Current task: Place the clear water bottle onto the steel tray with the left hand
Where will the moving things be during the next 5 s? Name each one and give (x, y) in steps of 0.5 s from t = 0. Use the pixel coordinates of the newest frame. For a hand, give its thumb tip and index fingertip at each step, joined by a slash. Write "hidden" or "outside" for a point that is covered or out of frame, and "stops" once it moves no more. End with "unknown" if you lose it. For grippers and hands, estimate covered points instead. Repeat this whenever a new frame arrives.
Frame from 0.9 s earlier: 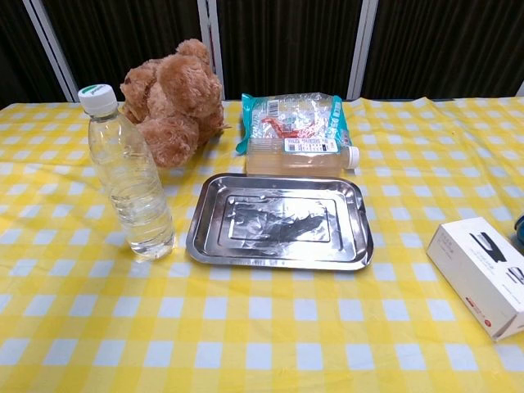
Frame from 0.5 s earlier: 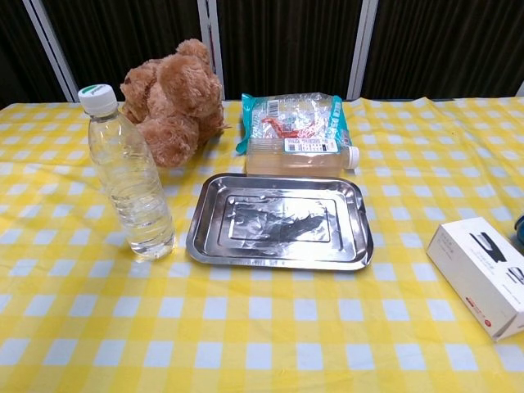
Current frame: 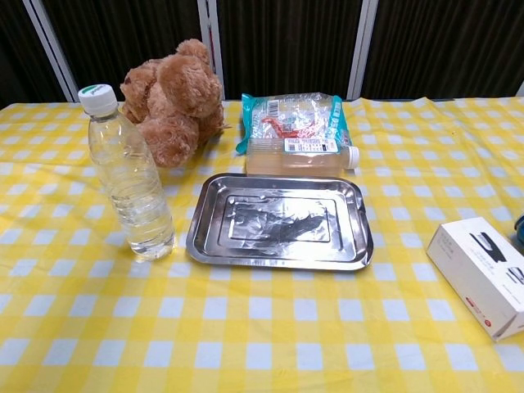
clear water bottle: (129, 176) (129, 176) (129, 176) (129, 176) (125, 172) (119, 128) (104, 42) (78, 66) (101, 127) (210, 99) (198, 73)
left robot hand: outside outside (57, 199)/(69, 136) (116, 210)/(118, 150) (143, 208)/(145, 165) (145, 166)/(150, 131) outside (93, 148)/(104, 113) (126, 169)/(134, 135) (234, 141)/(237, 106) (224, 117)/(226, 84)

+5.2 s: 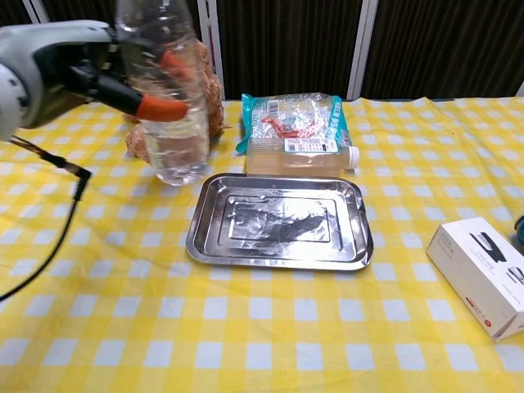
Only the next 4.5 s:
clear water bottle: (162, 62) (27, 69) (54, 89) (150, 89) (204, 124) (247, 146) (248, 160) (244, 165) stops
left robot hand: (187, 108)/(191, 77) (43, 99)/(51, 68) (61, 117)/(70, 83) (173, 131)/(177, 96) (225, 159)/(220, 127) (268, 179)/(261, 149) (265, 191)/(260, 160) (260, 210)/(247, 140) (120, 197)/(129, 121) outside

